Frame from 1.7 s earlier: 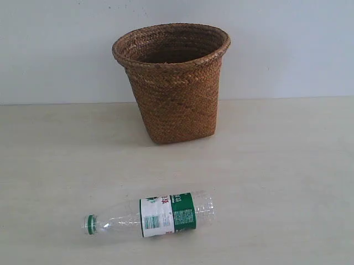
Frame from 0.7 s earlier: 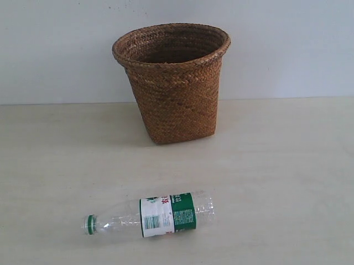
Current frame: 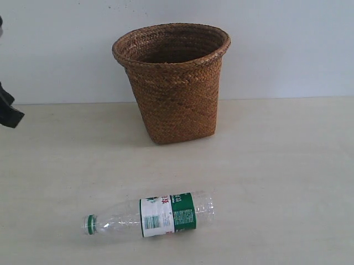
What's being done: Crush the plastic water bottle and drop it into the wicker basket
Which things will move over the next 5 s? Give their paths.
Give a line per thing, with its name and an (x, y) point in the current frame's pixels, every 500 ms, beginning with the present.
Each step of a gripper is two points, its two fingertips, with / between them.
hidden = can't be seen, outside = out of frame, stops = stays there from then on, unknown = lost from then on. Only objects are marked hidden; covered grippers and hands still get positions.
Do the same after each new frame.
robot's left gripper: (5, 93)/(8, 95) (82, 159)/(84, 176) (98, 190)/(91, 229) (104, 205)/(94, 247) (101, 220)/(97, 240) (102, 220)/(98, 239) (102, 220)/(98, 239) (101, 220)/(98, 239) (103, 220)/(99, 239) (104, 219)/(101, 237) (106, 212)/(103, 230)
robot's right gripper: outside (254, 144)/(254, 144) (212, 171)/(212, 171) (207, 180)/(207, 180) (206, 179)/(206, 179) (162, 192)/(162, 192) (157, 206)/(157, 206) (160, 219)/(161, 218) (167, 230)/(167, 230) (177, 196)/(178, 196) (141, 196)/(141, 196)

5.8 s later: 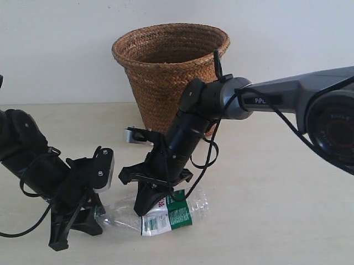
clear plastic water bottle with green label: (153, 215) (155, 213) (157, 211) (158, 212) (159, 208) (159, 206) (157, 209) (161, 221) (168, 203) (168, 199) (166, 202)
robot's left gripper: (104, 214)/(101, 232) (106, 213)/(104, 231) (107, 213)/(104, 231) (106, 213)/(104, 231) (107, 212)/(105, 230) (107, 211)/(105, 229) (106, 212)/(104, 230) (108, 220)/(104, 238) (114, 187)/(113, 205) (121, 189)/(119, 207) (121, 191)/(118, 209)
robot's right gripper: (139, 218)/(139, 218) (145, 178)/(146, 177) (175, 206)/(175, 206) (175, 216)/(175, 216) (174, 201)/(174, 201) (136, 188)/(136, 188) (130, 201)/(130, 201) (152, 211)/(152, 211) (157, 173)/(157, 173) (161, 205)/(161, 205) (159, 218)/(159, 218)

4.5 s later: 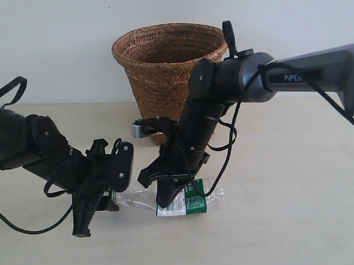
clear plastic water bottle with green label: (168, 199) (166, 202) (170, 199) (176, 167) (170, 79) (164, 28) (179, 72) hidden hidden hidden hidden
robot's left gripper: (121, 189)/(119, 207) (121, 191)/(118, 209) (122, 193)/(119, 212) (124, 184)/(123, 204) (122, 61)/(126, 85) outside/(142, 44) (127, 1)/(130, 4) (6, 92)/(8, 94) outside outside outside
robot's right gripper: (161, 205)/(161, 205) (159, 218)/(159, 218) (159, 179)/(159, 179) (246, 155)/(246, 155) (301, 127)/(301, 127) (272, 130)/(272, 130) (300, 127)/(300, 127) outside outside outside outside

